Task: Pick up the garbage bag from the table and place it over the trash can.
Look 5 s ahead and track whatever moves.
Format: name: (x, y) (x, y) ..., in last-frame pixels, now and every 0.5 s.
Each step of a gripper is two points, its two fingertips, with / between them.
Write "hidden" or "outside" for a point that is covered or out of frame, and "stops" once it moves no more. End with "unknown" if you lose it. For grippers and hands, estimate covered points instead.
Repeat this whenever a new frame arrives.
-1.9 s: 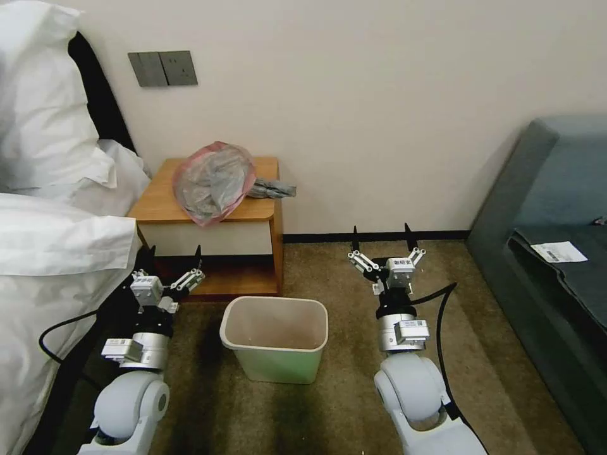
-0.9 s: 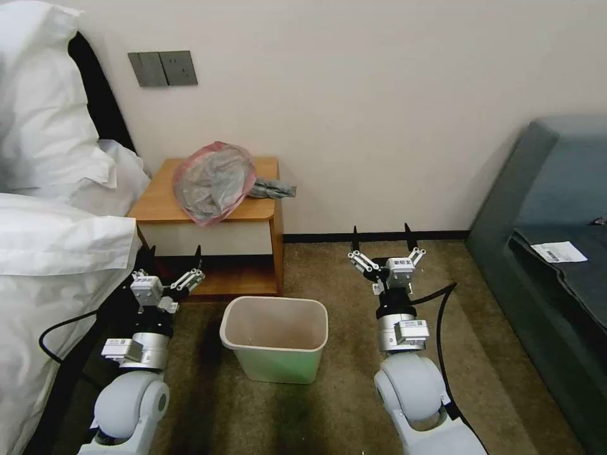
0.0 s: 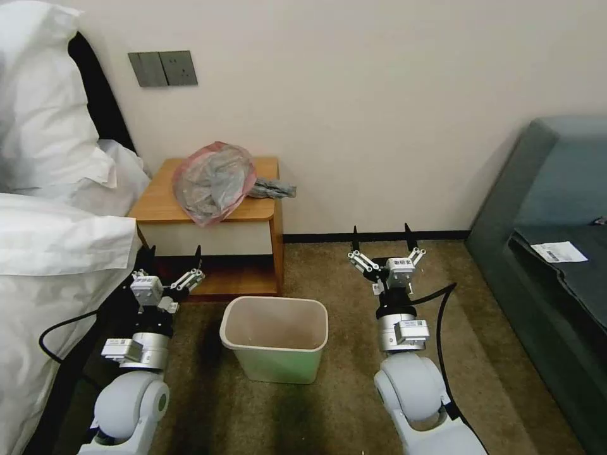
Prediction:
robot's left gripper: (154, 247)/(199, 246) (154, 247)/(199, 246) (151, 231)/(199, 228) (157, 236)/(206, 232) (154, 256)/(205, 253) (160, 266)/(209, 262) (163, 270)/(212, 265) (162, 275)/(210, 268) (151, 274)/(199, 264) (151, 278)/(199, 267) (151, 281)/(200, 270)
robot's right gripper: (406, 226)/(357, 229) (406, 226)/(357, 229) (450, 238)/(398, 239) (463, 235)/(409, 247) (406, 189)/(363, 214) (323, 174)/(308, 209) (297, 171)/(290, 206) (290, 163)/(283, 197) (280, 173)/(276, 199) (278, 182)/(277, 192) (280, 185)/(280, 185)

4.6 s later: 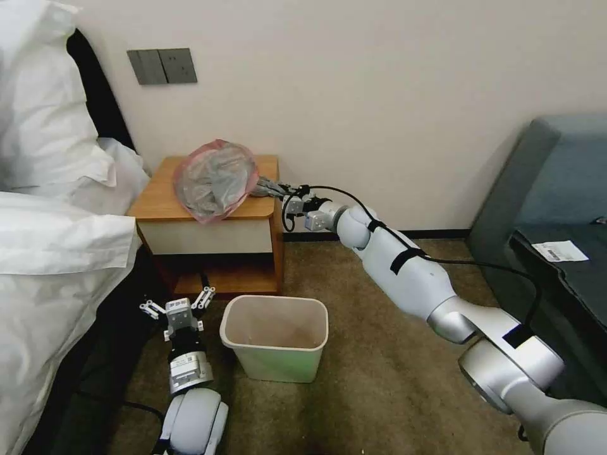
gray garbage bag with pink rim: (223, 181) (221, 187) (219, 193) (215, 256) (230, 278) (229, 300) (229, 315) (231, 329) (234, 338) (247, 329) (250, 327)
robot's left gripper: (152, 279)/(200, 268) (152, 282)/(200, 270) (146, 281)/(194, 269) (120, 279)/(170, 262) (108, 274)/(158, 256) (54, 279)/(109, 255) (89, 279)/(141, 260) (94, 282)/(146, 263) (98, 280)/(151, 262) (105, 283)/(158, 266) (121, 263)/(170, 246)
robot's right gripper: (278, 181)/(277, 187) (281, 184)/(280, 184) (283, 206)/(283, 207) (279, 272)/(279, 272) (287, 304)/(287, 304) (298, 312)/(298, 312) (301, 312)/(295, 323) (317, 295)/(300, 326) (328, 292)/(307, 325) (348, 288)/(325, 316) (371, 265)/(338, 289)

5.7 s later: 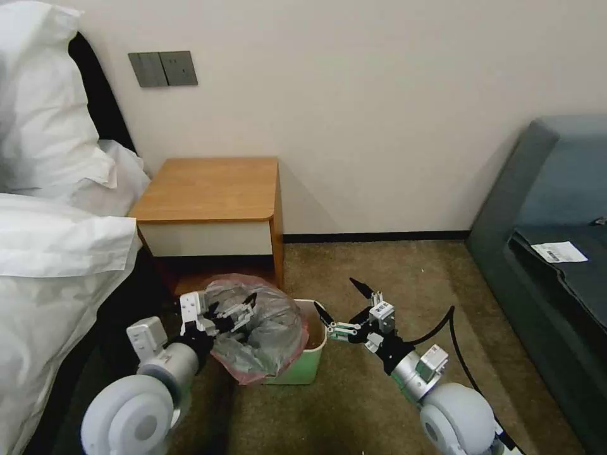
gray garbage bag with pink rim: (250, 327) (247, 327) (249, 329) (251, 330) (253, 332) (242, 325) (234, 299) (235, 286) (241, 287) stops
light green trash can: (274, 338) (274, 338) (274, 339) (273, 340) (273, 341) (262, 330) (258, 298) (263, 283) (267, 285) stops
robot's left gripper: (218, 303)/(255, 292) (200, 327)/(236, 313) (202, 329)/(239, 318) (208, 328)/(235, 321) (224, 329)/(232, 327) (214, 329)/(218, 328) (191, 281)/(196, 280) (202, 272)/(207, 271) (207, 272)/(212, 271) stops
robot's right gripper: (353, 281)/(317, 303) (348, 284)/(313, 307) (349, 286)/(314, 309) (351, 285)/(316, 309) (352, 283)/(316, 307) (346, 281)/(308, 306) (332, 271)/(291, 292) (320, 266)/(285, 284) (318, 258)/(284, 271) (310, 259)/(278, 269) (299, 266)/(280, 272)

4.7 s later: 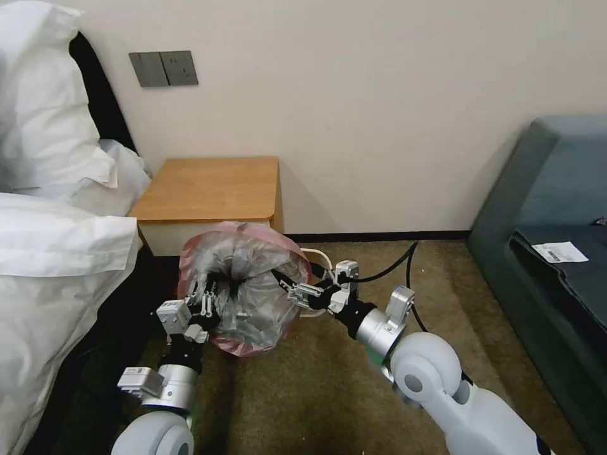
gray garbage bag with pink rim: (244, 287) (242, 288) (244, 287) (252, 286) (262, 284) (262, 285) (259, 291) (260, 296) (256, 293) stops
light green trash can: (268, 287) (267, 287) (264, 287) (261, 286) (264, 281) (262, 279) (259, 284) (261, 292) (255, 289) stops
robot's left gripper: (209, 269)/(214, 269) (209, 270)/(213, 270) (205, 272)/(210, 271) (202, 275)/(207, 274) (205, 266)/(210, 265) (206, 270)/(210, 269) (206, 277)/(210, 275) (204, 278)/(209, 277) (197, 273)/(201, 272) stops
robot's right gripper: (306, 261)/(276, 270) (295, 266)/(283, 271) (294, 267)/(294, 268) (315, 262)/(315, 262) (335, 265)/(335, 265) (341, 261)/(331, 266) (352, 251)/(323, 274) (357, 263)/(324, 289) (361, 265)/(330, 290) (353, 268)/(324, 300) (338, 269)/(312, 302)

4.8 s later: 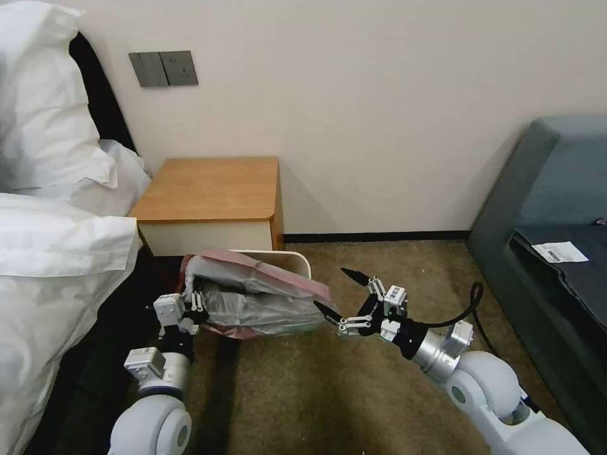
gray garbage bag with pink rim: (251, 294) (253, 296) (254, 297) (256, 299) (257, 298) (267, 293) (271, 284) (274, 276) (264, 273) (247, 280) (249, 287)
light green trash can: (251, 291) (255, 293) (258, 295) (261, 297) (261, 297) (264, 294) (268, 285) (272, 276) (263, 273) (248, 281) (251, 288)
robot's left gripper: (194, 273)/(199, 273) (200, 273)/(204, 272) (200, 274)/(205, 273) (203, 277)/(207, 276) (203, 273)/(207, 273) (208, 278)/(213, 278) (210, 274)/(215, 273) (213, 256)/(217, 255) (204, 258)/(208, 256) (189, 265)/(193, 264) (205, 264)/(210, 264)
robot's right gripper: (344, 271)/(317, 302) (326, 266)/(296, 305) (309, 261)/(283, 295) (300, 273)/(291, 285) (296, 283)/(295, 283) (311, 258)/(311, 258) (328, 246)/(328, 246) (334, 246)/(334, 247) (343, 245)/(339, 248) (355, 216)/(333, 231) (269, 275)/(269, 276)

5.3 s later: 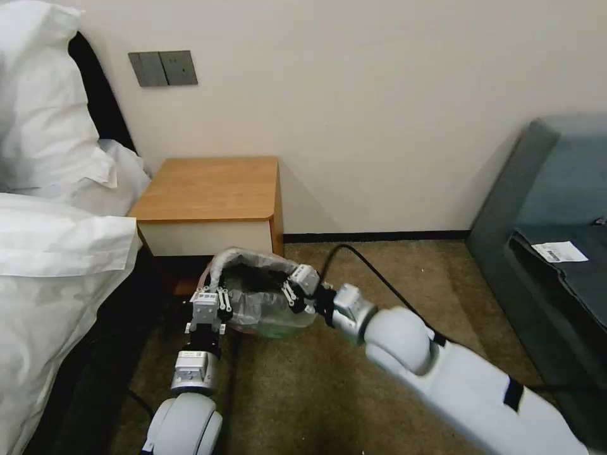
gray garbage bag with pink rim: (257, 292) (262, 294) (273, 299) (274, 299) (262, 300) (249, 309) (278, 324) (280, 337) stops
light green trash can: (260, 293) (265, 296) (276, 300) (277, 301) (265, 301) (251, 310) (279, 325) (280, 337) stops
robot's left gripper: (216, 266)/(221, 266) (219, 265)/(224, 266) (237, 274)/(242, 274) (243, 274)/(247, 275) (220, 266)/(224, 266) (205, 290)/(210, 289) (231, 309)/(235, 307) (236, 323)/(240, 322) (231, 327)/(243, 323) (212, 307)/(244, 298) (191, 269)/(231, 265)
robot's right gripper: (271, 272)/(271, 272) (262, 283)/(261, 283) (259, 282)/(259, 282) (260, 283)/(260, 283) (256, 281)/(256, 281) (273, 255)/(271, 257) (324, 251)/(300, 270) (338, 249)/(298, 280) (340, 254)/(300, 281) (371, 264)/(327, 275) (382, 263)/(338, 271)

